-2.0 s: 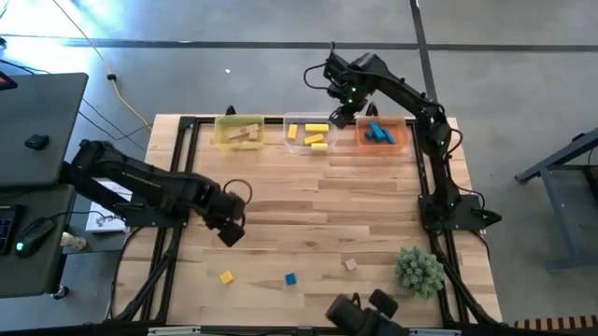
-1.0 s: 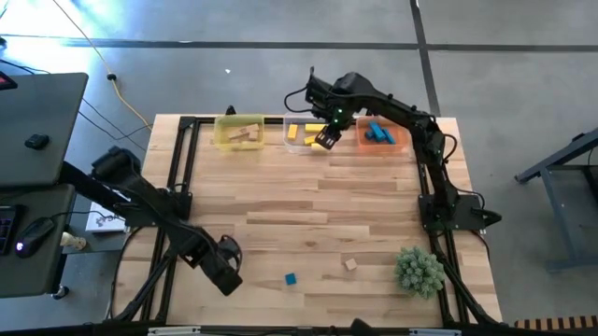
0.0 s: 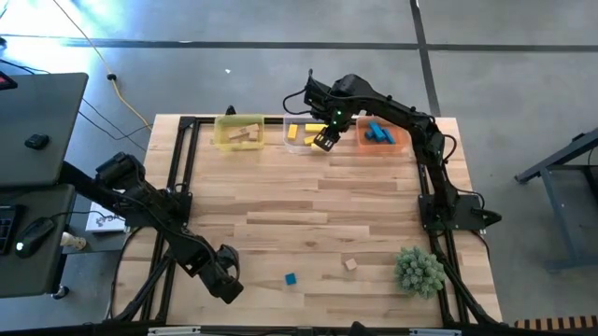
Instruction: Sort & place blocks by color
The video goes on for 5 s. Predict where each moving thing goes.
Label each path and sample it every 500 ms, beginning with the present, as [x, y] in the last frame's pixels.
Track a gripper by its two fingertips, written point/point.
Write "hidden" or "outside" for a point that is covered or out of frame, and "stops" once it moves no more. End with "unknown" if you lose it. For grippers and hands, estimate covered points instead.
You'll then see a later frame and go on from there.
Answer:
yellow cube: hidden hidden hidden hidden hidden [270, 160] [269, 134] [261, 116] [256, 112] stops
robot's left gripper: [222, 282]/[230, 290] [224, 283]/[232, 291] [228, 283]/[232, 288] [244, 256]/[247, 261] [265, 204]/[268, 208] [271, 162]/[274, 164] [273, 137]/[275, 138] [265, 118]/[266, 118] [261, 114]/[260, 115] [261, 116]/[259, 116] [262, 120]/[260, 120]
robot's right gripper: [331, 140]/[336, 133] [331, 140]/[336, 133] [331, 140]/[336, 133] [331, 141]/[335, 134] [330, 141]/[332, 133] [315, 132]/[316, 120] [300, 132]/[297, 118] [279, 121]/[278, 106] [265, 120]/[264, 105] [257, 125]/[257, 109] [253, 124]/[253, 112]

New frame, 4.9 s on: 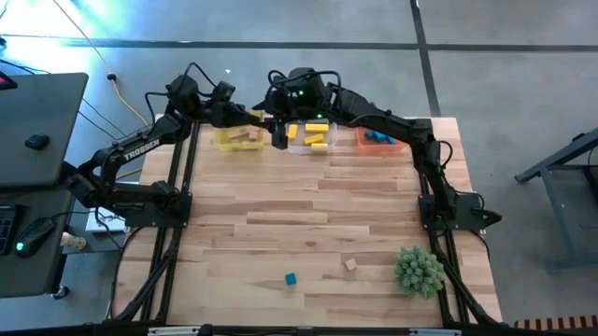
yellow cube: [256, 116] [254, 117] [253, 117] [255, 115] [263, 106] [288, 94] [305, 114] [310, 129] [311, 133] [312, 135] hidden
robot's left gripper: [262, 119]/[260, 120] [261, 122]/[258, 122] [260, 122]/[258, 122] [262, 119]/[259, 120] [264, 110]/[261, 111] [264, 109]/[263, 111] [262, 111]/[264, 112] [261, 118]/[266, 121] [263, 131]/[267, 136] [258, 138]/[262, 145] [259, 140]/[263, 147]
robot's right gripper: [253, 123]/[253, 109] [252, 128]/[252, 116] [254, 124]/[254, 115] [257, 122]/[257, 114] [265, 113]/[266, 106] [288, 100]/[290, 94] [305, 121]/[307, 116] [312, 137]/[315, 133] [310, 140]/[319, 132] [301, 148]/[310, 140] [310, 187]/[318, 175]

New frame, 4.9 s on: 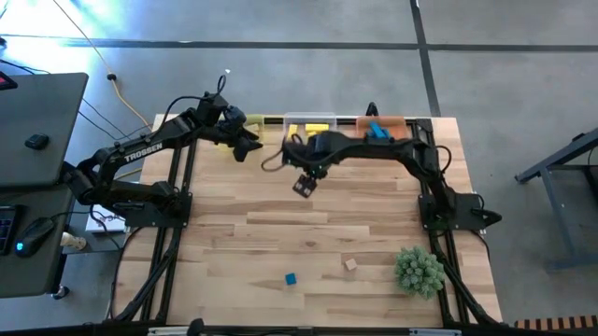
robot's left gripper: [259, 139]/[262, 146] [264, 149]/[267, 156] [266, 157]/[269, 163] [269, 176]/[273, 184] [268, 197]/[273, 206] [266, 210]/[271, 219] [266, 213]/[270, 222] [266, 213]/[270, 222] [266, 213]/[270, 222] [266, 212]/[270, 221] [268, 199]/[273, 207]
robot's right gripper: [308, 181]/[316, 171] [329, 199]/[334, 185] [348, 212]/[350, 198] [359, 230]/[365, 217] [353, 254]/[364, 243] [352, 262]/[364, 253] [347, 267]/[359, 259] [348, 272]/[359, 263] [349, 269]/[355, 265] [342, 268]/[347, 263] [320, 241]/[323, 234]

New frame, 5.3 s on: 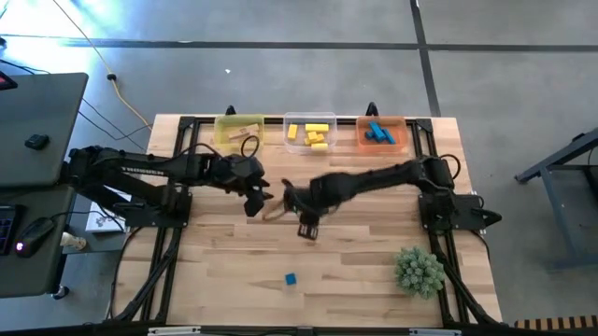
natural wood cube: hidden [290, 189] [288, 182] [287, 175] [284, 171] [282, 172] [282, 171] [280, 166] [278, 162] [276, 158] [272, 148]
robot's left gripper: [270, 187]/[273, 197] [271, 164]/[272, 176] [278, 158]/[277, 171] [284, 162]/[282, 175] [285, 163]/[283, 177] [286, 166]/[284, 177] [285, 167]/[284, 176] [282, 164]/[281, 172] [281, 159]/[280, 166] [280, 160]/[279, 167] [269, 140]/[269, 146]
robot's right gripper: [305, 220]/[307, 214] [293, 195]/[294, 190] [293, 177]/[293, 173] [292, 177]/[291, 173] [287, 177]/[286, 173] [286, 176]/[285, 173] [286, 176]/[284, 172] [284, 172]/[283, 165] [281, 168]/[281, 161] [281, 163]/[282, 156] [283, 154]/[285, 148]

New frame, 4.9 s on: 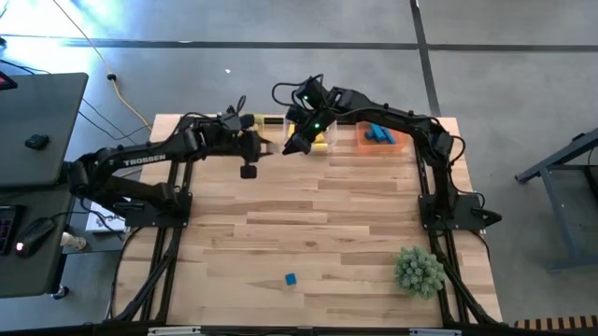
natural wood cube: [272, 148] hidden hidden hidden hidden [240, 136] stops
robot's left gripper: [272, 145]/[273, 152] [250, 119]/[253, 125] [246, 124]/[249, 129] [243, 128]/[248, 133] [242, 128]/[249, 135] [242, 144]/[249, 150] [237, 173]/[244, 179] [238, 189]/[245, 196] stops
robot's right gripper: [283, 154]/[285, 148] [280, 154]/[283, 147] [279, 156]/[283, 150] [276, 165]/[280, 156] [275, 172]/[279, 162] [274, 199]/[274, 185] [289, 238]/[285, 222] [293, 264]/[289, 247] [289, 276]/[284, 260] [292, 286]/[286, 270] [293, 285]/[288, 272]

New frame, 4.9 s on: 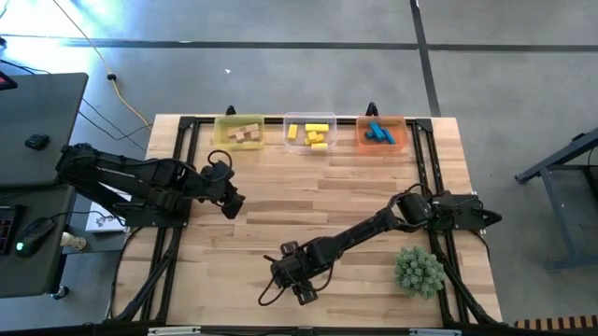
robot's left gripper: [238, 190]/[245, 198] [237, 190]/[244, 198] [237, 179]/[244, 188] [236, 159]/[243, 169] [233, 139]/[240, 149] [232, 133]/[239, 143] [231, 133]/[239, 142] [232, 133]/[239, 142] [232, 133]/[240, 142] [237, 135]/[244, 144] [237, 148]/[242, 158]
robot's right gripper: [292, 286]/[287, 271] [292, 277]/[290, 271] [289, 233]/[288, 227] [293, 177]/[295, 171] [314, 130]/[318, 125] [349, 115]/[354, 111] [368, 117]/[373, 113] [374, 129]/[379, 126] [371, 133]/[381, 126] [354, 123]/[365, 117] [324, 113]/[334, 105]

